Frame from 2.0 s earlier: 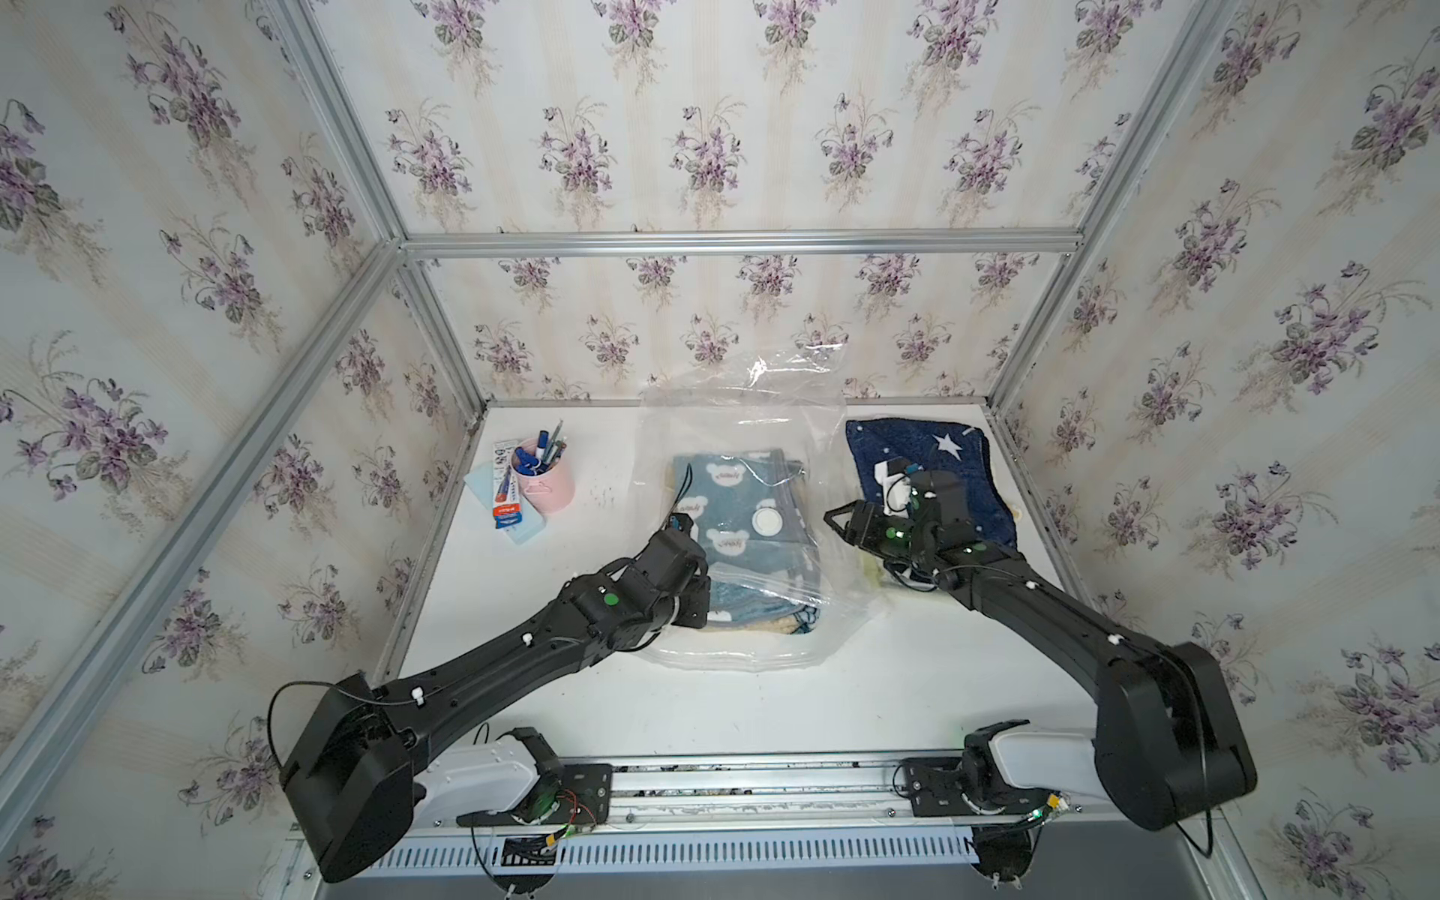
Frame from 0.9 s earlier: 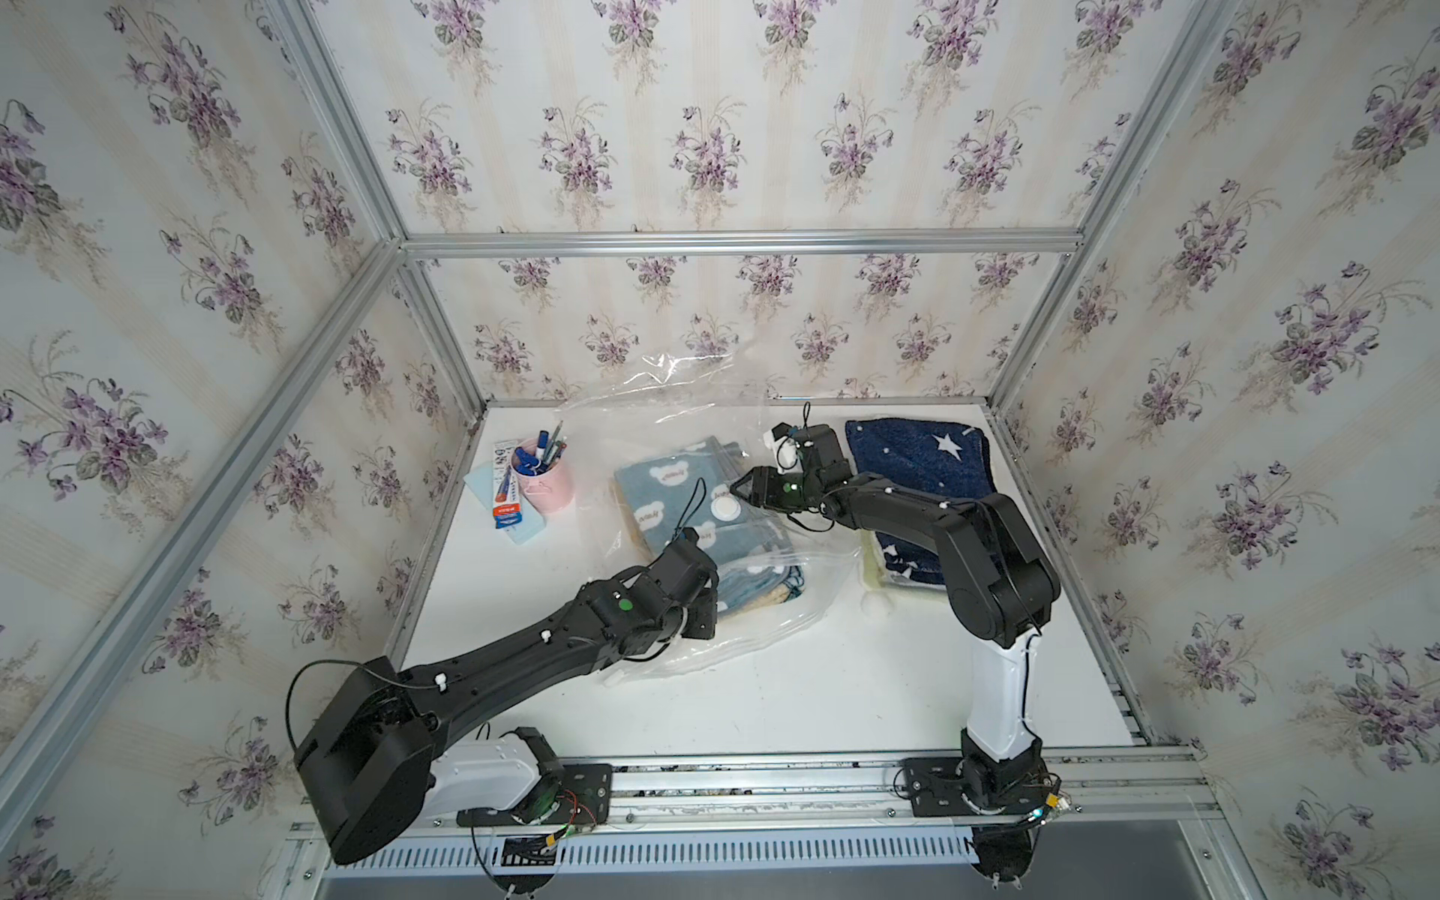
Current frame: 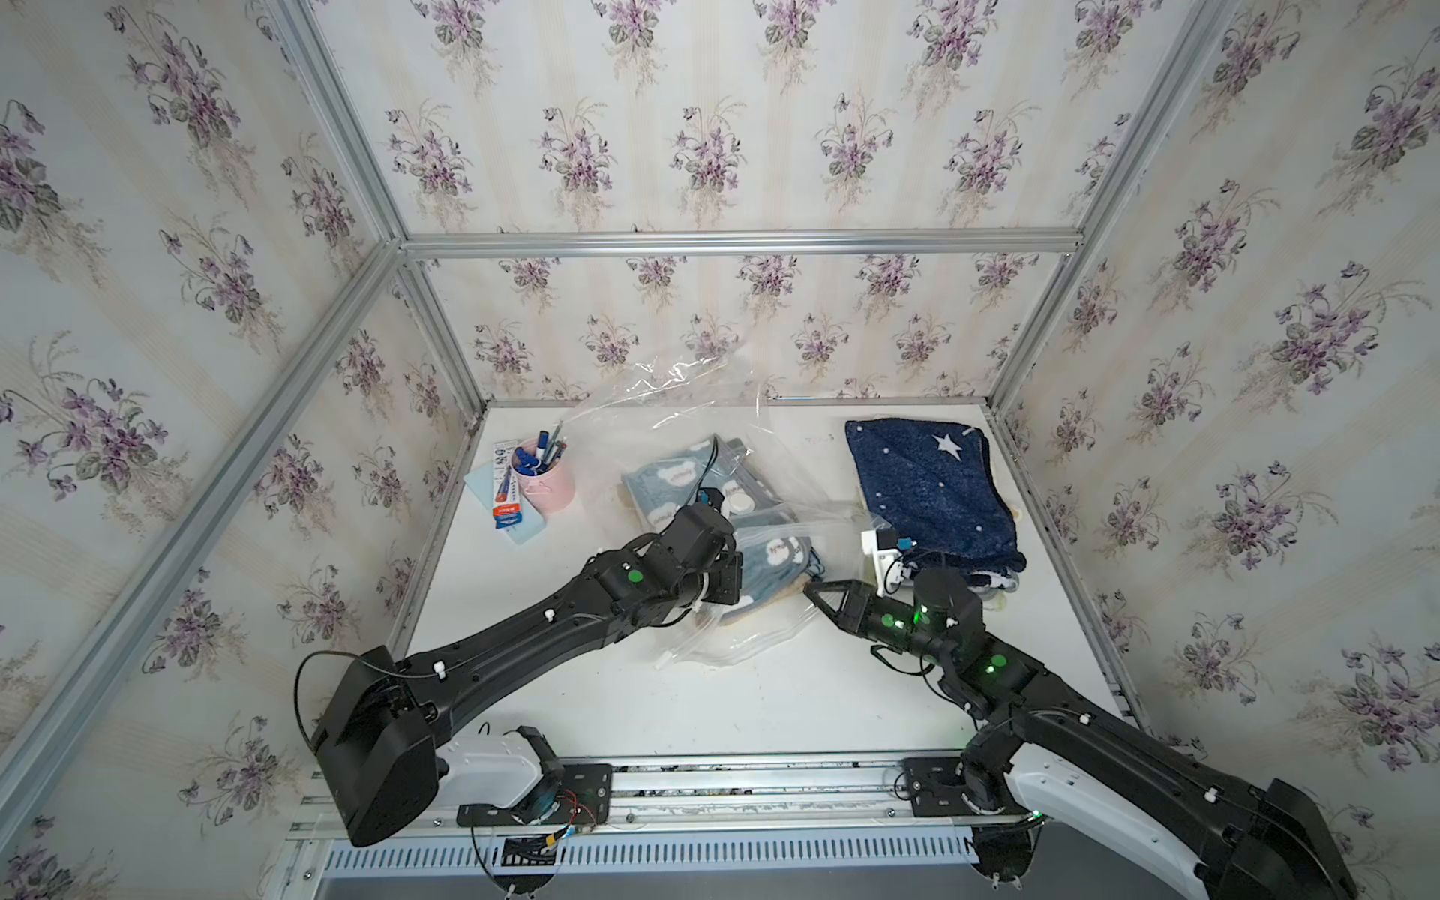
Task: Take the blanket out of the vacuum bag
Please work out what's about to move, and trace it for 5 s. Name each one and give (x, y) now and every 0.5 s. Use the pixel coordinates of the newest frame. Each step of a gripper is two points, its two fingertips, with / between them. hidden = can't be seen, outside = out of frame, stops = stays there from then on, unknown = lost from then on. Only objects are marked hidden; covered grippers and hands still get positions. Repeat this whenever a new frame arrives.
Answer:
robot's right gripper: (806, 587)/(810, 589) (767, 623)/(771, 625) (759, 586)/(767, 598) (757, 580)/(765, 595) (731, 553)/(737, 563) (744, 579)/(754, 592) (748, 586)/(759, 602) (732, 566)/(741, 581) (725, 562)/(734, 578) (742, 558)/(749, 579) (737, 546)/(740, 566)

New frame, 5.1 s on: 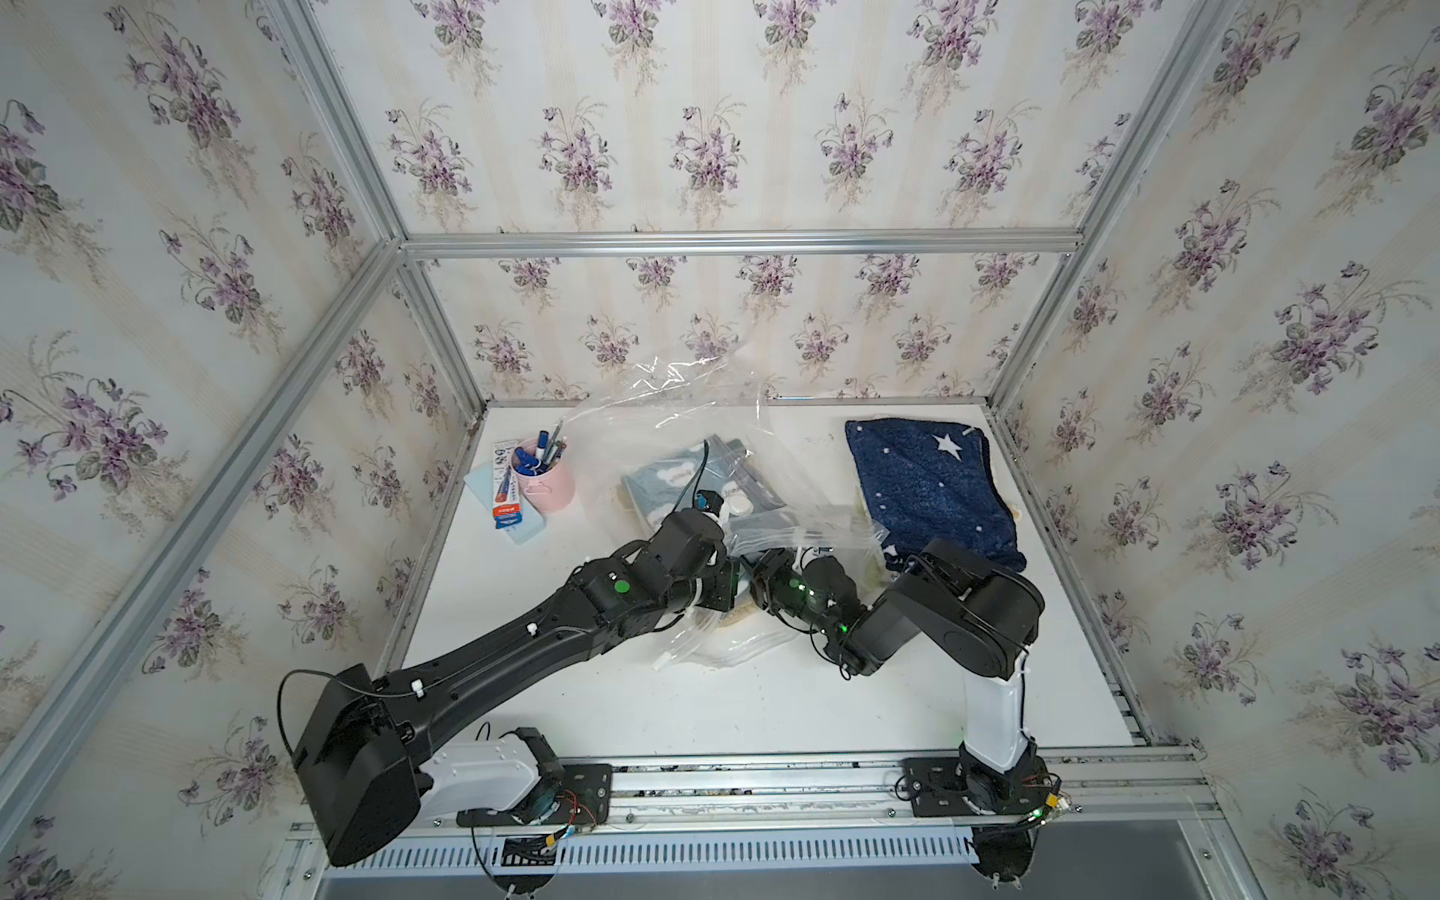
light blue blanket with white bears: (720, 517) (718, 515) (727, 529) (747, 559) (784, 573) (843, 488) (924, 394) (945, 460) (945, 404) (931, 448) (928, 484)
robot's right gripper: (734, 547)/(737, 566) (733, 549)/(733, 550) (746, 559)/(746, 560) (759, 574)/(759, 575) (796, 555)/(797, 555) (858, 427)/(859, 428) (951, 336)/(951, 337) (971, 395)/(972, 396) (988, 327)/(989, 328) (943, 499)/(944, 501) (942, 512)/(947, 524)

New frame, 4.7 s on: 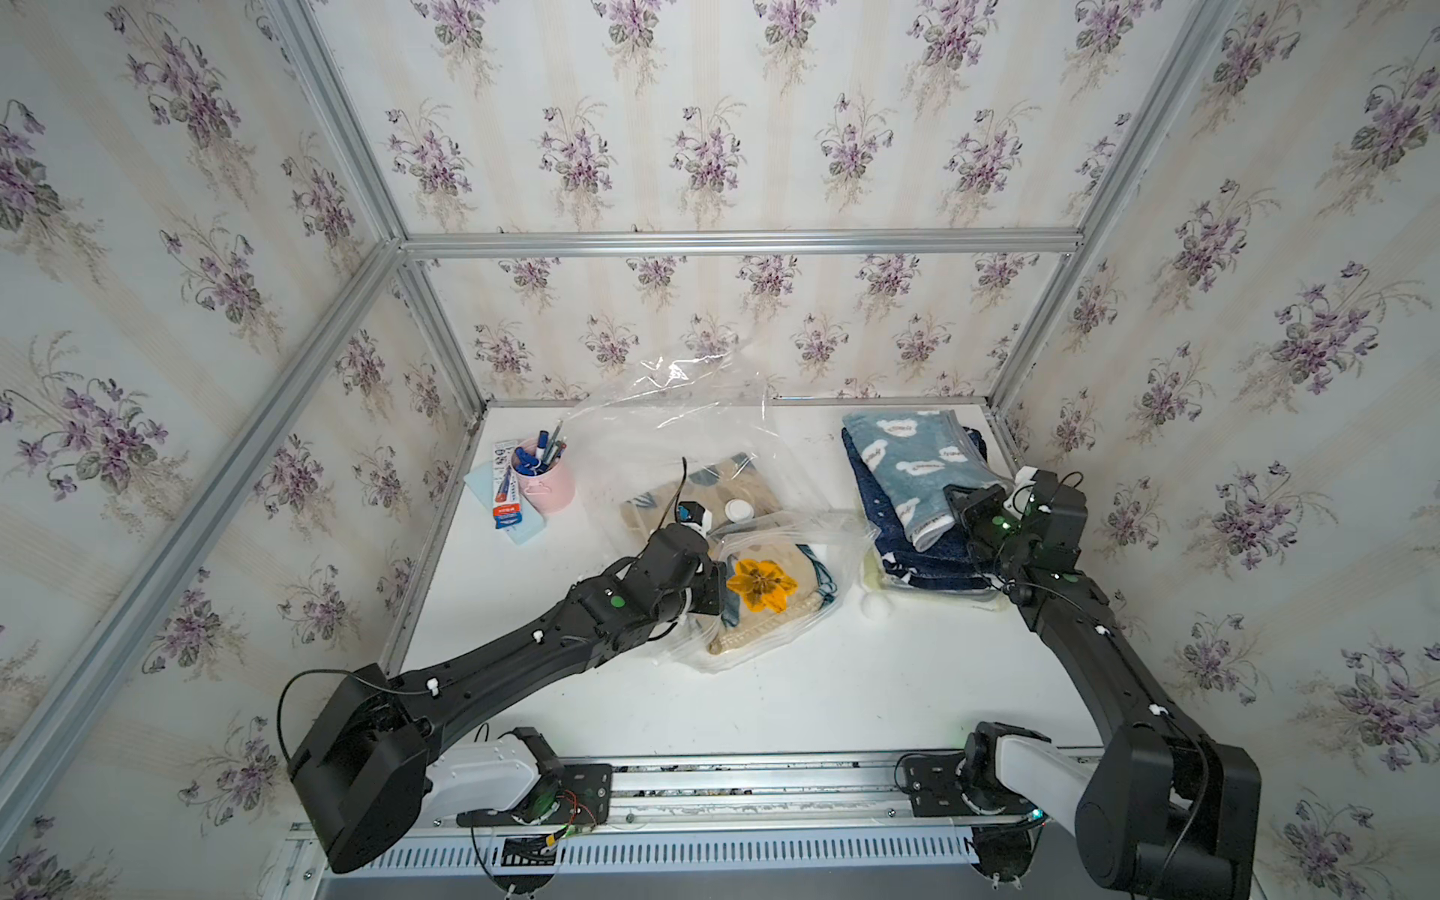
robot's left gripper: (722, 575)/(724, 575) (721, 575)/(723, 575) (720, 577)/(721, 578) (712, 584)/(714, 584) (707, 585)/(710, 585) (706, 587)/(708, 587) (709, 582)/(711, 582) (713, 585)/(715, 585) (709, 593)/(711, 594) stops
robot's right gripper: (947, 488)/(948, 490) (939, 523)/(950, 546) (944, 538)/(957, 553) (901, 514)/(916, 519) (904, 522)/(935, 530) (917, 526)/(918, 526) (892, 496)/(896, 497) (915, 485)/(938, 495) (948, 529)/(965, 545) (949, 504)/(960, 517) (854, 588)/(857, 593)

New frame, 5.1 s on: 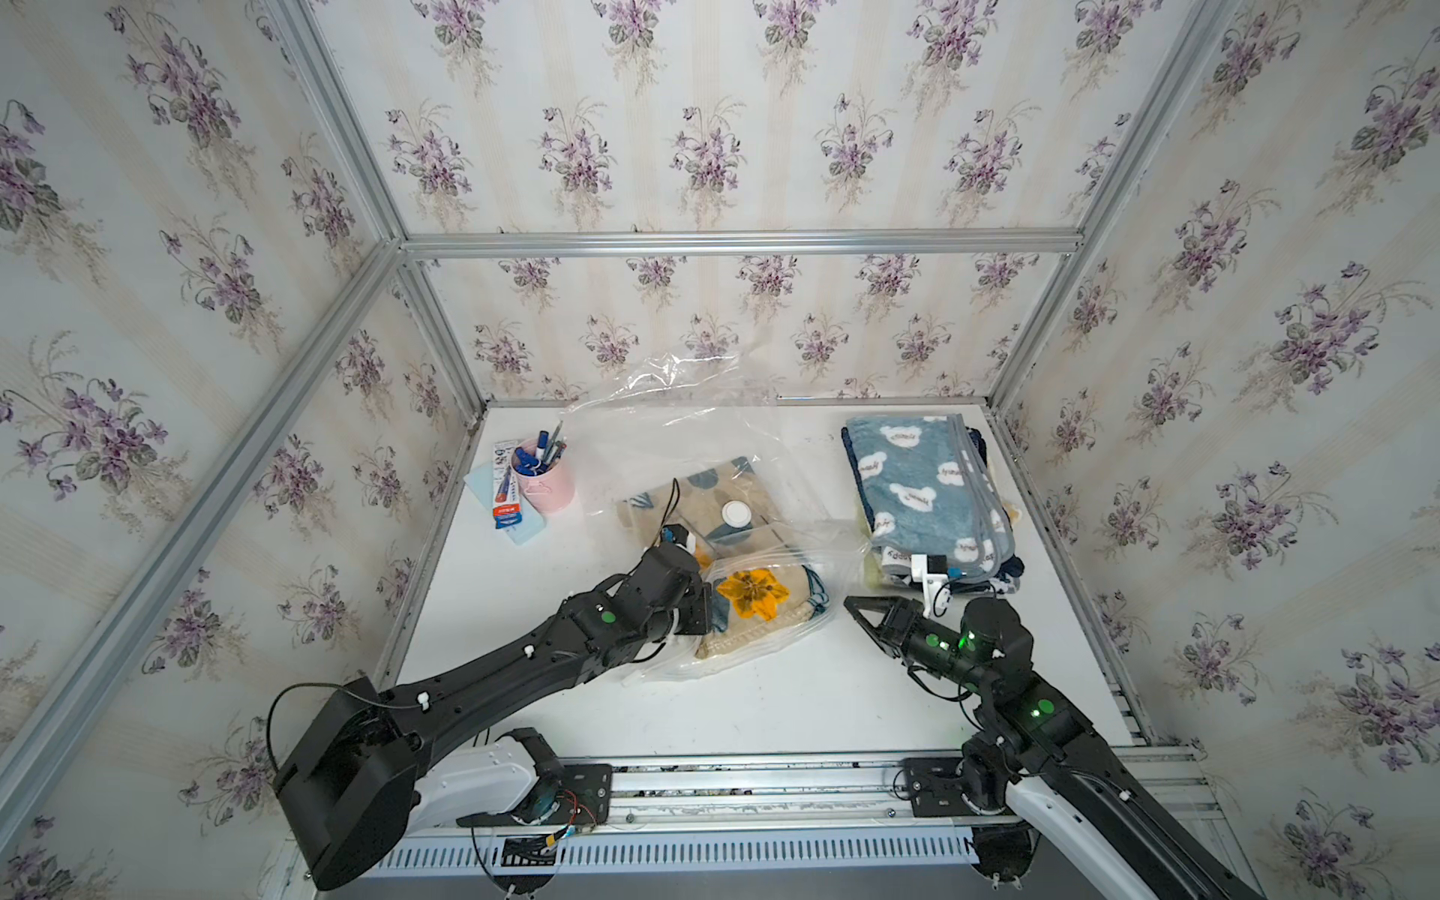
robot's right gripper: (845, 602)/(848, 606) (809, 633)/(813, 641) (789, 621)/(794, 630) (771, 626)/(777, 639) (762, 621)/(767, 635) (751, 618)/(759, 635) (742, 603)/(743, 604) (741, 610)/(746, 618) (742, 619)/(751, 636) (733, 602)/(742, 622) (727, 603)/(730, 609)

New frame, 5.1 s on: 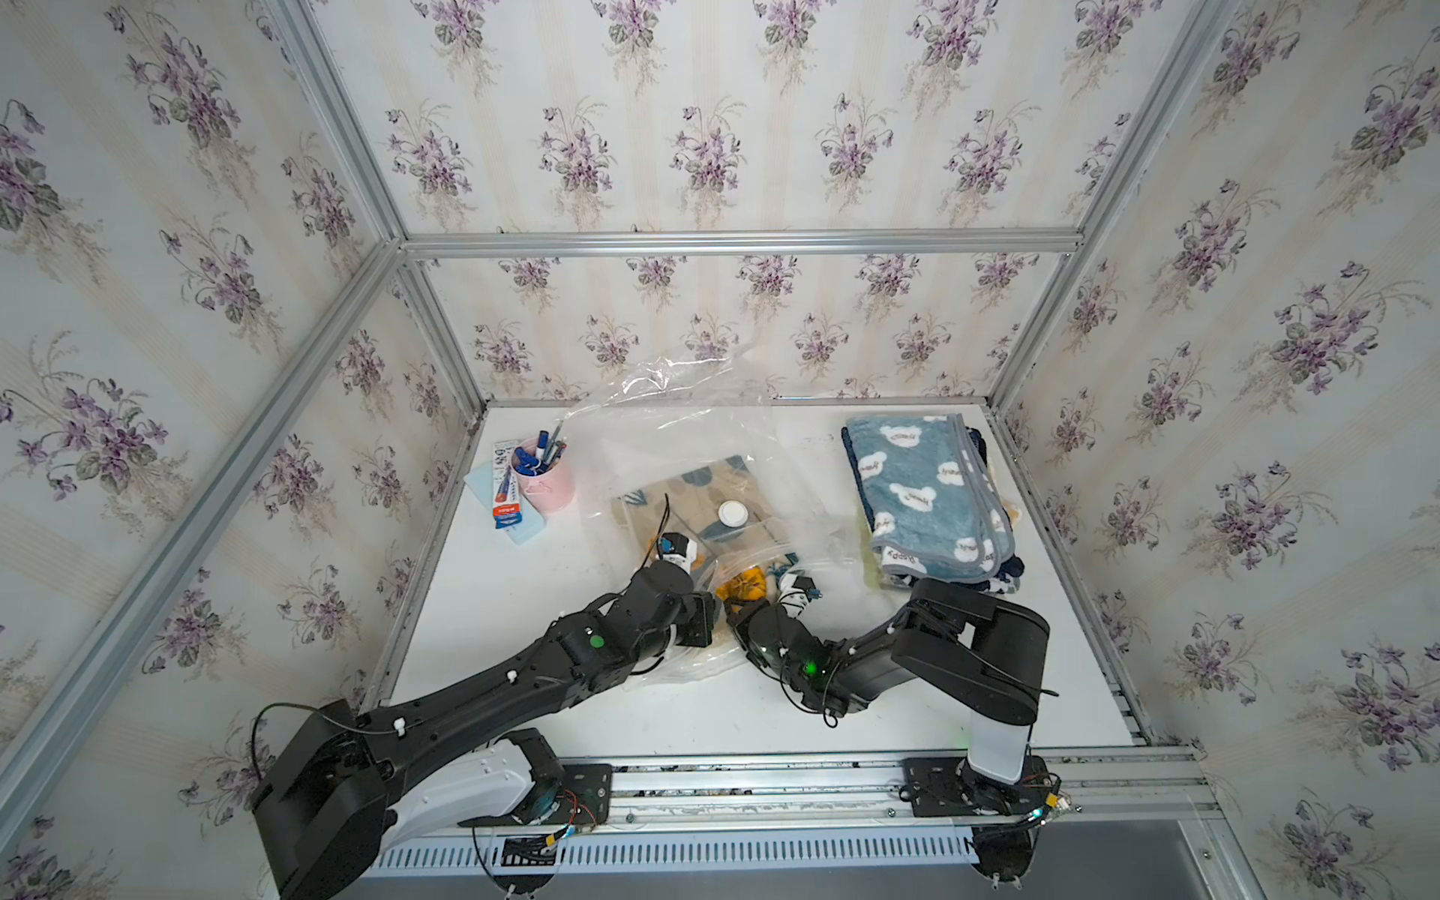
beige blanket with orange flowers: (718, 553) (717, 552) (724, 576) (747, 594) (779, 585) (817, 514) (868, 456) (922, 472) (945, 369) (927, 454) (928, 473)
robot's left gripper: (713, 605)/(715, 605) (717, 586)/(719, 586) (723, 586)/(725, 586) (730, 582)/(732, 582) (725, 580)/(727, 580) (715, 588)/(716, 588) (715, 595)/(717, 595) (707, 595)/(709, 595) (712, 583)/(714, 583) stops
robot's right gripper: (728, 602)/(728, 603) (725, 585)/(726, 586) (745, 617)/(746, 618) (767, 616)/(767, 616) (794, 565)/(794, 565) (838, 433)/(838, 434) (926, 362)/(926, 362) (952, 393)/(953, 393) (987, 344)/(987, 346) (954, 458)/(954, 459) (948, 495)/(948, 500)

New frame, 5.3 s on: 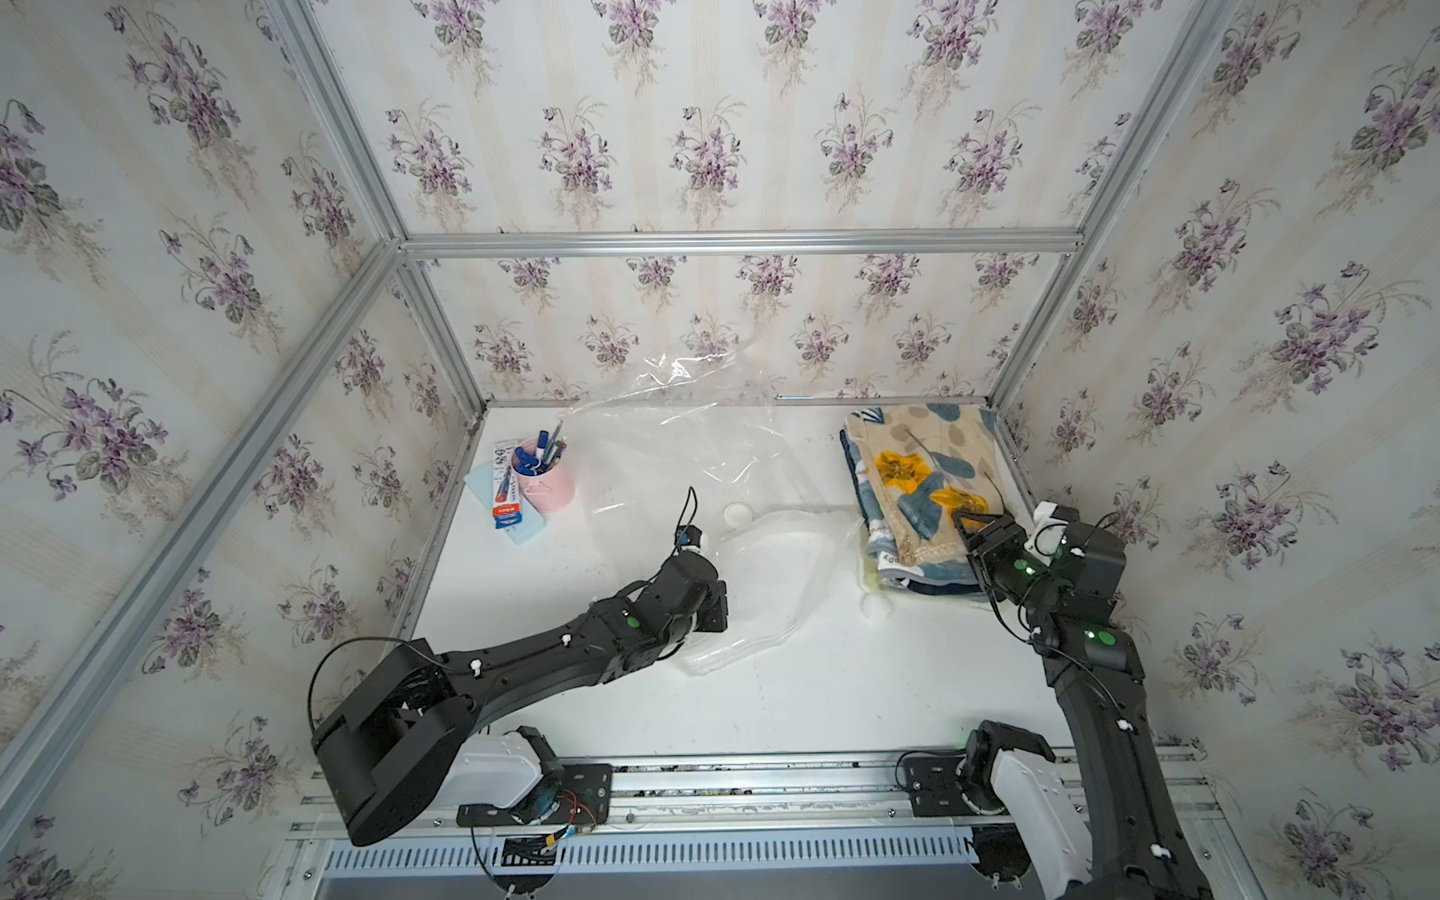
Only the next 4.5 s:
robot's left gripper: (720, 594)/(721, 594) (717, 593)/(719, 593) (712, 592)/(714, 592) (713, 597)/(715, 597) (712, 593)/(714, 593) (720, 589)/(722, 589) (721, 589)/(724, 589) (716, 594)/(718, 594) (716, 590)/(718, 590) (679, 579)/(693, 580)
robot's right gripper: (956, 514)/(965, 539) (961, 530)/(968, 538) (879, 504)/(905, 509) (891, 518)/(925, 520) (911, 499)/(913, 500) (865, 499)/(893, 500) (891, 478)/(898, 480) (885, 507)/(897, 512) (905, 463)/(925, 471) (934, 484)/(958, 499)

